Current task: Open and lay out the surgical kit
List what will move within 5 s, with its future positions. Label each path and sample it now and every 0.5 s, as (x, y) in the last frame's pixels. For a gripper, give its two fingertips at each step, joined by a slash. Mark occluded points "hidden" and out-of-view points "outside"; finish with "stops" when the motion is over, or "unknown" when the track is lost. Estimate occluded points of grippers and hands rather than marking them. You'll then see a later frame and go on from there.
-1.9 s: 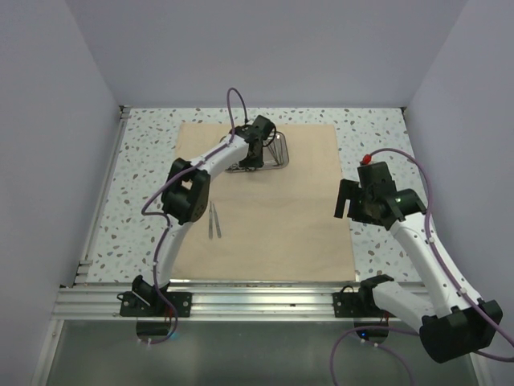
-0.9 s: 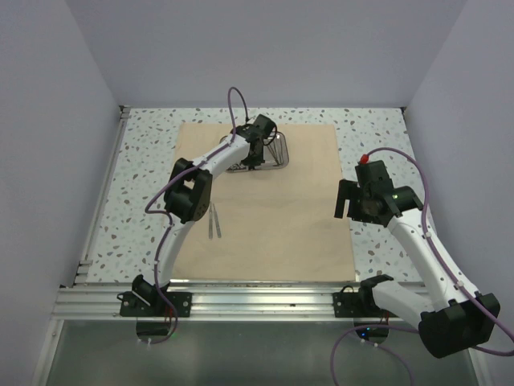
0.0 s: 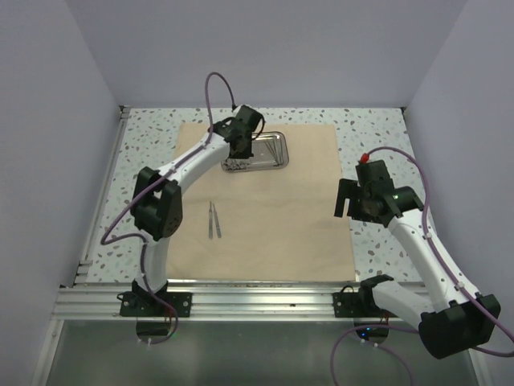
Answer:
slim steel scalpel handle: (241, 154) hidden (208, 212) stops
small steel scissors: (234, 158) (234, 158) (234, 158) (234, 158) (234, 158) (234, 158) (233, 158) (231, 152) (229, 149) (246, 183) (261, 222)
robot's left gripper: (240, 156)/(241, 156) (209, 213)/(210, 213) (205, 214)/(223, 214) (225, 147)/(238, 146) (225, 148)/(235, 147) (226, 152)/(232, 151) (230, 149)/(230, 149) (230, 143)/(230, 143) (229, 131)/(229, 131) (251, 180)/(251, 180) (263, 214)/(263, 214)
robot's right gripper: (338, 212)/(364, 217) (335, 210)/(362, 214) (329, 201)/(355, 204) (322, 186)/(348, 189) (327, 189)/(353, 192) (326, 191)/(352, 195) (326, 196)/(353, 199) (326, 197)/(353, 200) (325, 200)/(351, 203) (327, 198)/(354, 202) (331, 208)/(358, 214)

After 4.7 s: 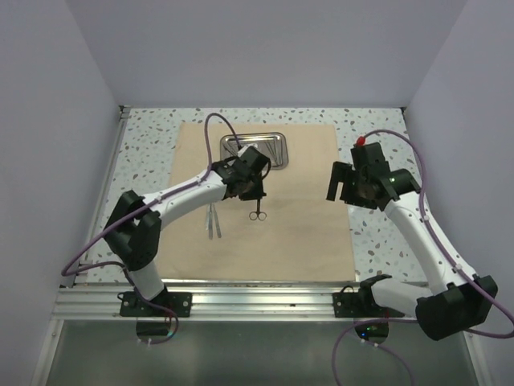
small steel scissors: (259, 205) (259, 224) stops
ring-handled steel clamp: (239, 156) (239, 156) (239, 156) (239, 156) (239, 156) (240, 156) (240, 155) (241, 153) (242, 165) (249, 210) (249, 227)
robot's left gripper: (260, 196)/(260, 196) (258, 221)/(260, 221) (264, 195)/(277, 194) (235, 142)/(246, 140) (233, 151)/(244, 149) (232, 156)/(242, 154) (235, 155)/(237, 154) (239, 152)/(240, 152) (239, 152)/(240, 152) (247, 216)/(249, 216) (249, 199)/(264, 199)
robot's right gripper: (329, 197)/(355, 202) (332, 210)/(359, 216) (334, 212)/(361, 218) (337, 204)/(365, 210) (339, 207)/(368, 211) (340, 208)/(368, 212) (343, 208)/(371, 212) (342, 206)/(370, 211) (341, 206)/(369, 211) (335, 210)/(361, 216) (335, 214)/(361, 220)

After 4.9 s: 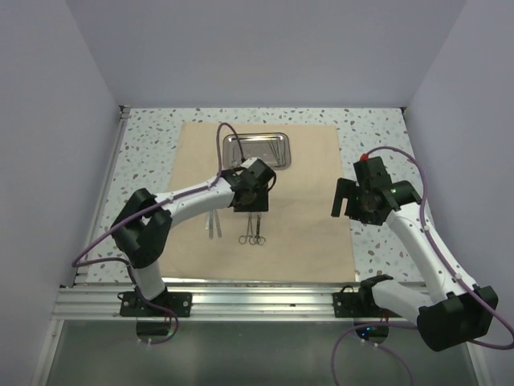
steel surgical scissors: (236, 156) (236, 156) (236, 156) (237, 156) (239, 154) (239, 152) (240, 149) (240, 177) (242, 222) (243, 230) (244, 232)
robot's left gripper: (247, 209)/(262, 209) (233, 150)/(246, 149) (228, 149)/(239, 149) (233, 144)/(244, 143) (235, 139)/(239, 139) (237, 140)/(237, 140) (241, 139)/(241, 139) (235, 136)/(235, 136) (246, 205)/(246, 205) (246, 200)/(258, 199) (220, 169)/(231, 167)
robot's right gripper: (334, 214)/(361, 220) (338, 208)/(365, 215) (339, 207)/(367, 214) (339, 206)/(367, 213) (338, 209)/(366, 216) (339, 215)/(367, 222) (340, 214)/(367, 221) (338, 216)/(365, 223) (334, 218)/(361, 224) (324, 197)/(350, 203) (274, 133)/(296, 136)

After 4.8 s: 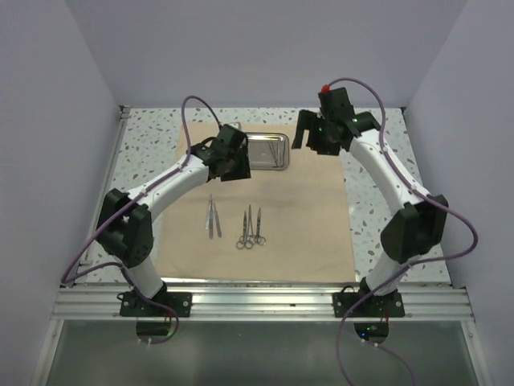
steel tweezers: (273, 152) (273, 152) (273, 152) (275, 153) (278, 154) (292, 162) (304, 189) (308, 216) (305, 217) stops
robot's left gripper: (237, 177)/(249, 176) (204, 175)/(215, 173) (190, 172)/(200, 170) (189, 174)/(199, 172) (192, 177)/(201, 175) (194, 165)/(203, 163) (193, 166)/(203, 164) (187, 168)/(197, 165) (186, 176)/(195, 173) stops
robot's right gripper: (293, 147)/(317, 152) (266, 142)/(283, 144) (265, 154)/(277, 155) (272, 155)/(277, 156) (277, 155)/(277, 155) (283, 156)/(283, 156) (311, 211)/(311, 211) (307, 218)/(307, 218) (296, 211)/(310, 213) (269, 140)/(280, 141) (272, 138)/(281, 139)

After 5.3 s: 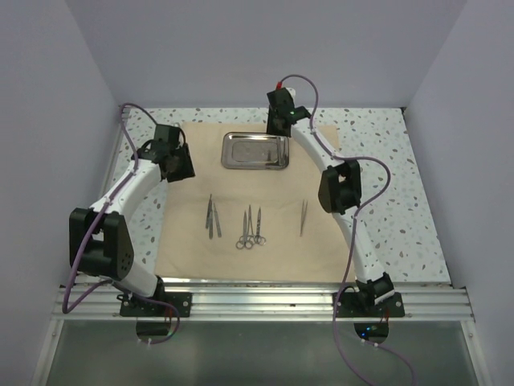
steel tweezers: (278, 150) (278, 150) (276, 151) (286, 156) (297, 170) (310, 219) (305, 221) stops
robot's left gripper: (184, 178)/(193, 175) (183, 180)/(192, 178) (183, 182)/(192, 180) (183, 182)/(192, 180) (187, 177)/(196, 175) (210, 152)/(220, 150) (224, 138)/(233, 136) (258, 138)/(267, 137) (283, 134)/(291, 133) (277, 135)/(285, 134) (281, 142)/(284, 142)
robot's right gripper: (272, 132)/(281, 133) (275, 138)/(280, 138) (276, 138)/(277, 138) (272, 121)/(273, 121) (299, 159)/(300, 159) (312, 206)/(312, 206) (302, 206)/(311, 208) (311, 186)/(329, 189) (337, 200)/(356, 203) (347, 206)/(368, 209) (348, 206)/(369, 209)

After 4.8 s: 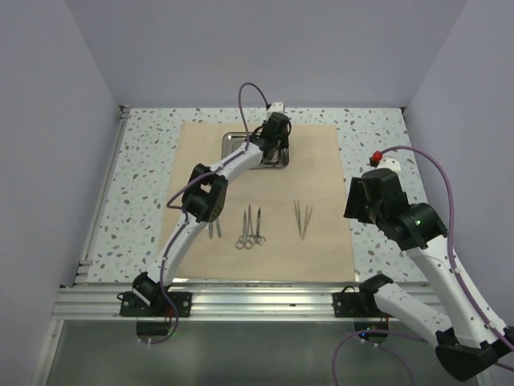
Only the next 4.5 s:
steel tweezers: (283, 151) (281, 151) (279, 143) (292, 192) (299, 219) stops
robot's left gripper: (278, 141)/(285, 140) (282, 143)/(282, 143) (282, 134)/(282, 134) (300, 170)/(300, 170) (301, 209)/(301, 209) (303, 207)/(305, 207) (300, 203)/(304, 203) (227, 181)/(239, 182) (164, 182)/(196, 180) (152, 169)/(181, 165)
robot's right gripper: (348, 206)/(368, 209) (349, 207)/(369, 210) (350, 206)/(369, 209) (351, 209)/(370, 212) (354, 218)/(373, 221) (359, 223)/(378, 227) (356, 222)/(377, 225) (346, 210)/(372, 211) (337, 204)/(367, 205) (336, 201)/(365, 202)

